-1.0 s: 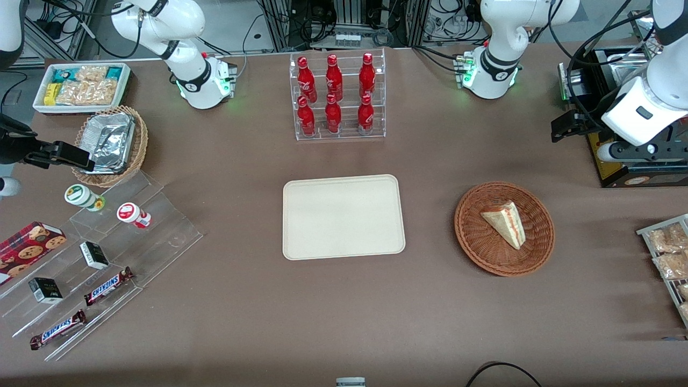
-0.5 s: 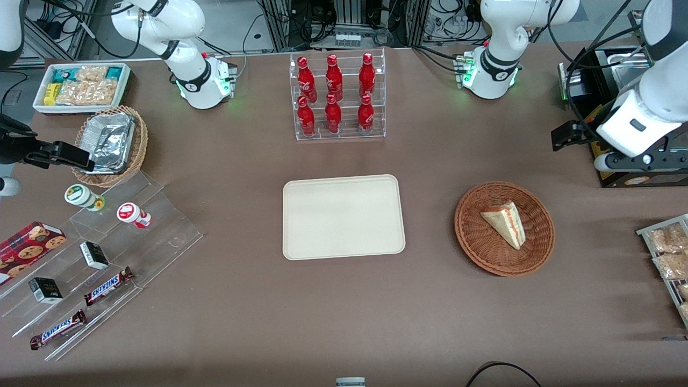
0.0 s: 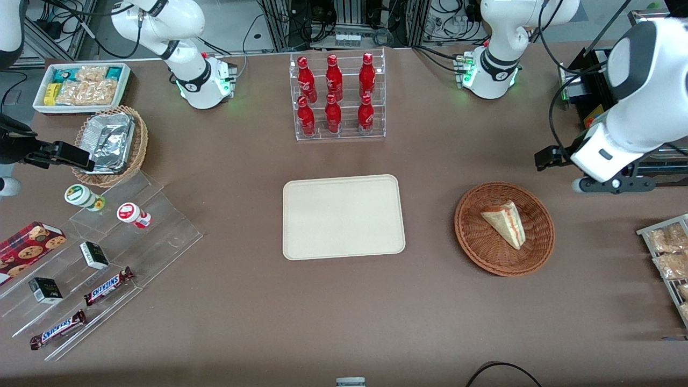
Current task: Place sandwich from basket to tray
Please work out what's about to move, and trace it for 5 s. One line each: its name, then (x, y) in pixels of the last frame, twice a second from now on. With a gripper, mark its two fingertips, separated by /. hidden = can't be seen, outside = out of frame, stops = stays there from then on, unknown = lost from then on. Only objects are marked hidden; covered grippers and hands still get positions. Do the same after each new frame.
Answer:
triangular sandwich: (505, 224) (505, 224) (505, 224) (505, 224) (505, 224) (504, 221) (502, 218) (500, 214) (457, 206) (404, 204) (363, 202)
gripper: (540, 167)/(580, 166) (524, 183)/(560, 183) (518, 196)/(549, 189) (511, 212)/(534, 195) (505, 218)/(526, 199) (500, 224)/(520, 205) (501, 220)/(509, 211) (497, 210)/(503, 205) (455, 195)/(460, 193) (405, 188)/(410, 188) (362, 186)/(367, 186)

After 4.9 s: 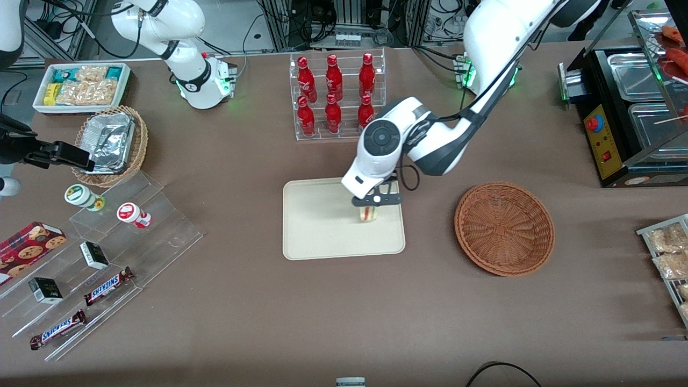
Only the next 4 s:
triangular sandwich: (367, 201) (346, 208) (342, 212) stops
gripper: (367, 185)/(372, 185) (344, 195)/(348, 194) (338, 203)/(343, 202) (339, 203)/(344, 202) (329, 205)/(353, 200) (328, 189)/(359, 182) (356, 185)/(390, 178) (431, 187)/(468, 184) (489, 167)/(529, 167)

